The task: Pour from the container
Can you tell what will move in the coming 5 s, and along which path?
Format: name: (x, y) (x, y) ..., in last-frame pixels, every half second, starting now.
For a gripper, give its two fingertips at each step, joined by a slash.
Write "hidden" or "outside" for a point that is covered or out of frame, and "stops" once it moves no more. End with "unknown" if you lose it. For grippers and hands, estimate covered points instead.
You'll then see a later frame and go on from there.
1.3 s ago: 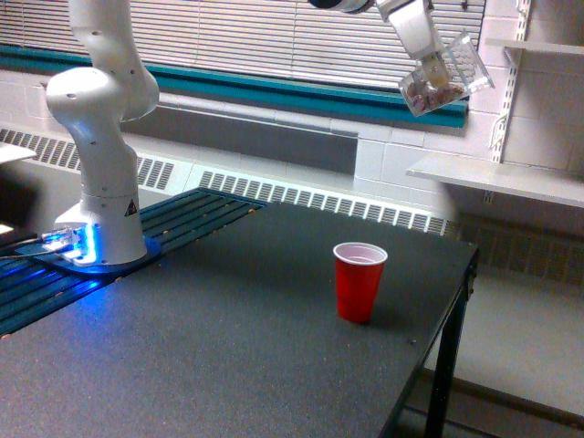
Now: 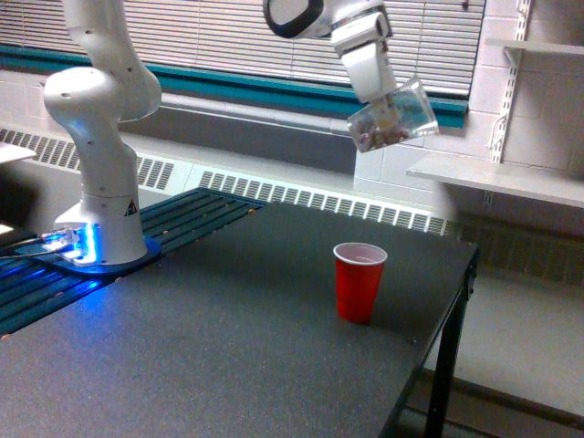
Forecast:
clear plastic cup: (394, 117) (372, 143) (357, 168) (346, 184) (335, 194) (329, 197) (325, 199) (324, 201) (321, 203) stops
gripper: (388, 130)/(388, 130) (364, 158)/(364, 157) (352, 177)/(353, 176) (343, 196)/(344, 194) (331, 201)/(331, 200) (325, 204)/(325, 202) (321, 206)/(321, 204) (318, 207)/(318, 205) stops

